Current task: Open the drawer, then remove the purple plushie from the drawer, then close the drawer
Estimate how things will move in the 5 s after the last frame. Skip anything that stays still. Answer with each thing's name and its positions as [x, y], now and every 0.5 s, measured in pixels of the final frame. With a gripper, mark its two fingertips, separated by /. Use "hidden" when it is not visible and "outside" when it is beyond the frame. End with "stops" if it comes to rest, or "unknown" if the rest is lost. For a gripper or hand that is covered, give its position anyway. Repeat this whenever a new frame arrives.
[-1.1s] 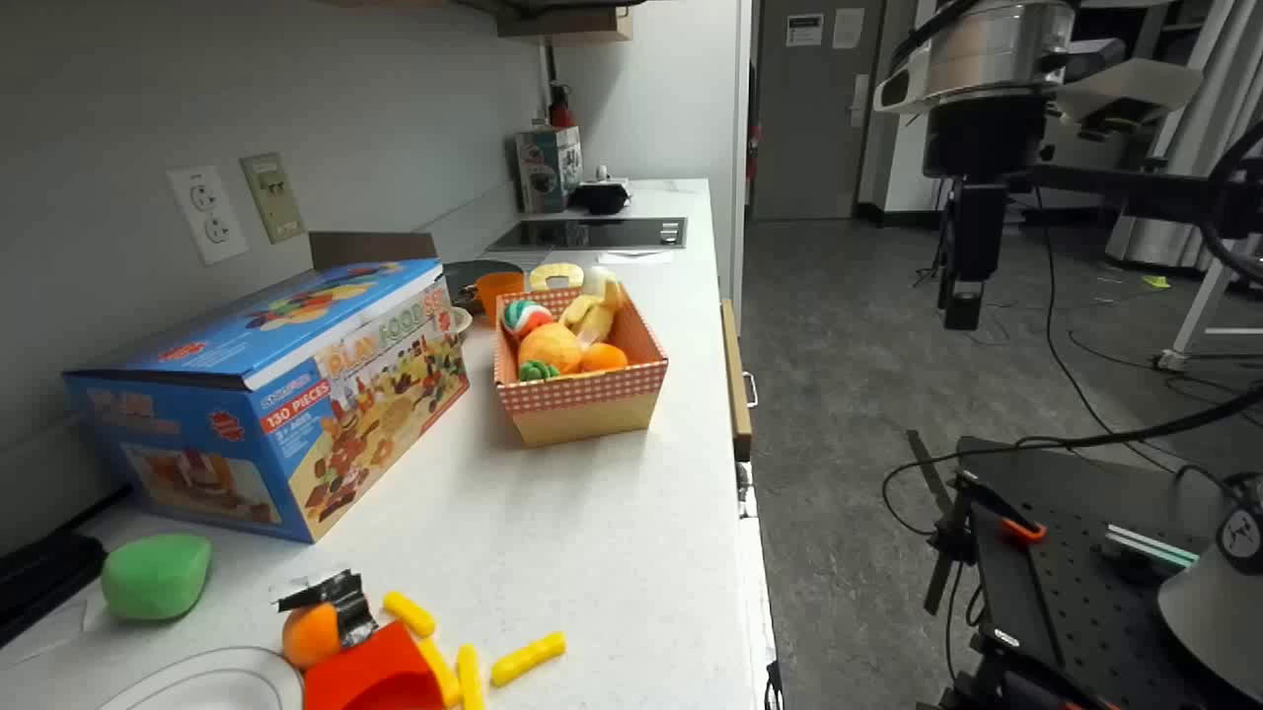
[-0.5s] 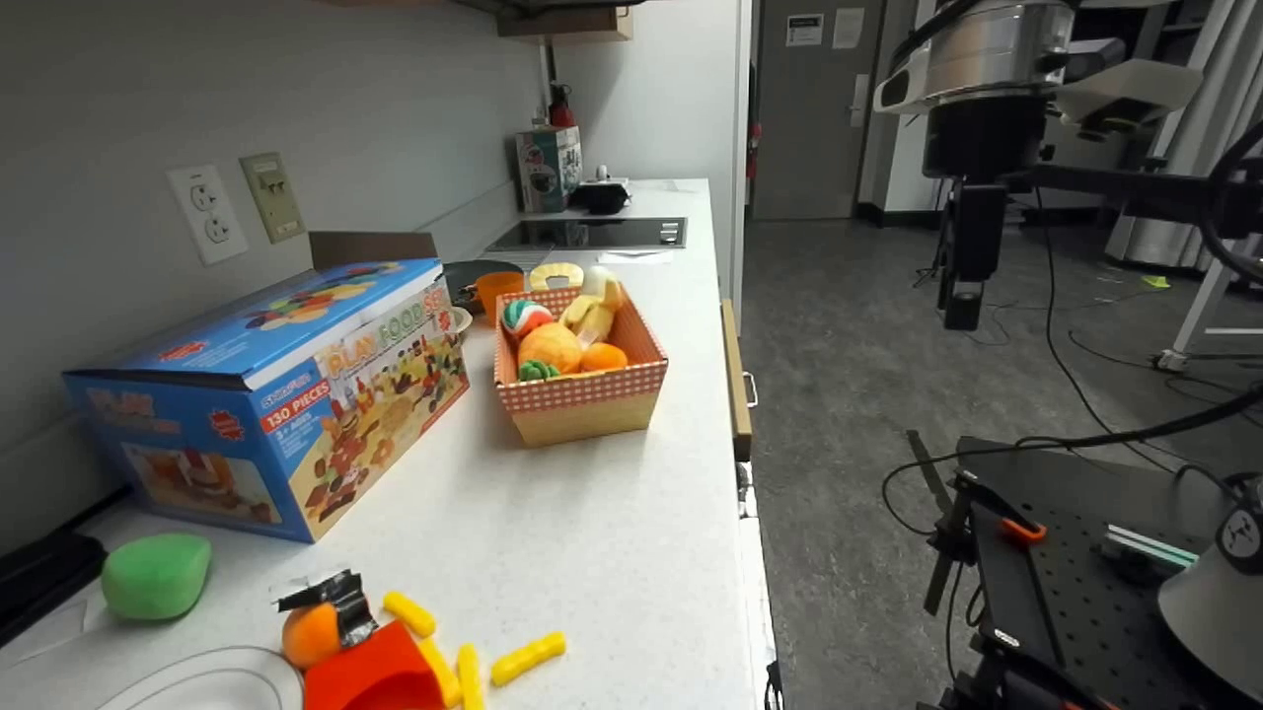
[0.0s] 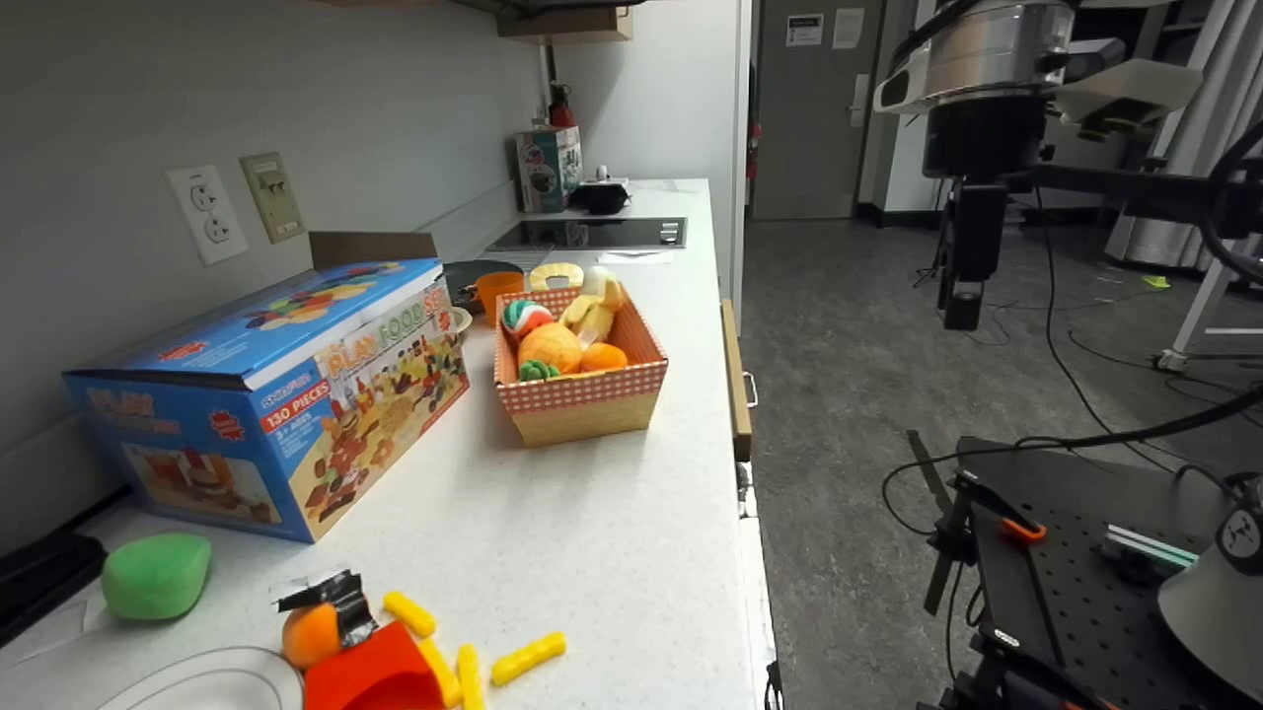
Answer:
gripper: [950, 308]/[958, 328] [931, 275]/[931, 301] [869, 245]/[861, 280] [855, 247]/[845, 283] [841, 276]/[837, 303] [806, 295]/[804, 319] [794, 299]/[792, 324] [802, 314]/[799, 339] [789, 336]/[783, 364] [760, 323]/[749, 350] [749, 343]/[738, 371]

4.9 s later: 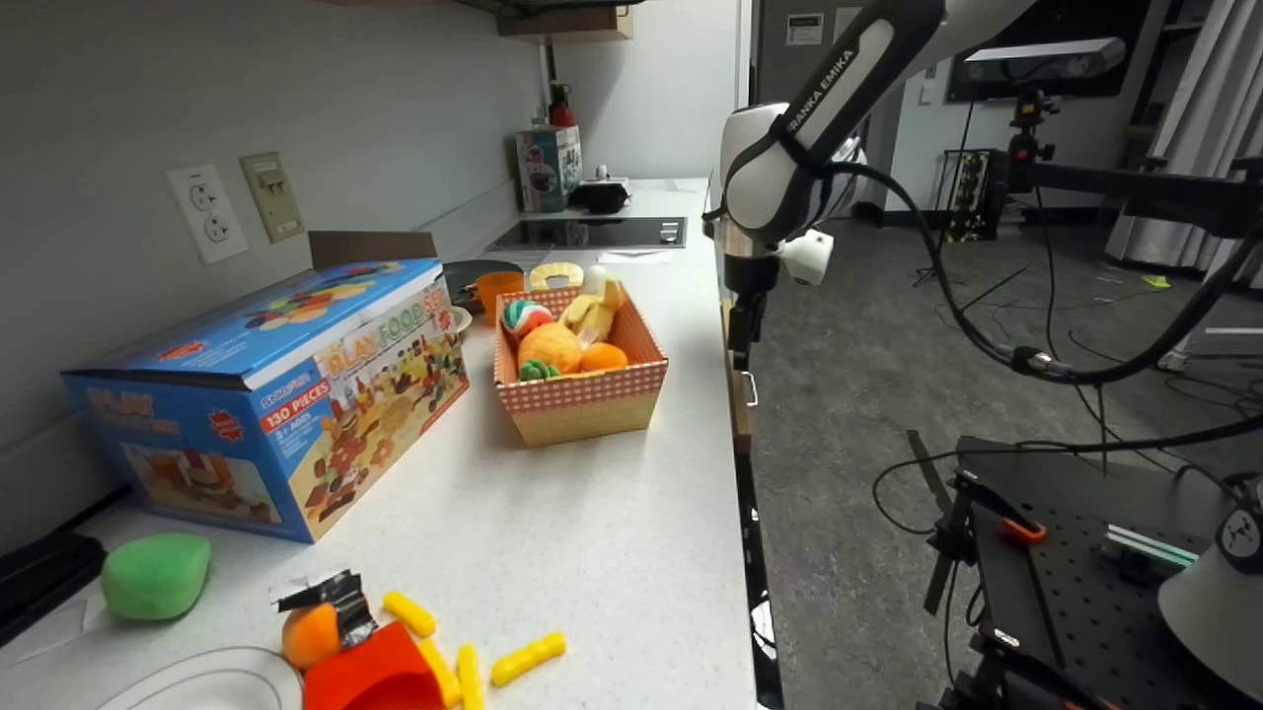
gripper: [752, 340]/[741, 367] [742, 346]/[732, 374] [741, 345]/[733, 374] [761, 359]/[758, 386] [764, 363]/[759, 389] [764, 367]/[755, 391] [774, 371]/[767, 394] [774, 370]/[767, 394] [764, 361]/[754, 386] [763, 353]/[754, 380] [778, 326]/[775, 356]

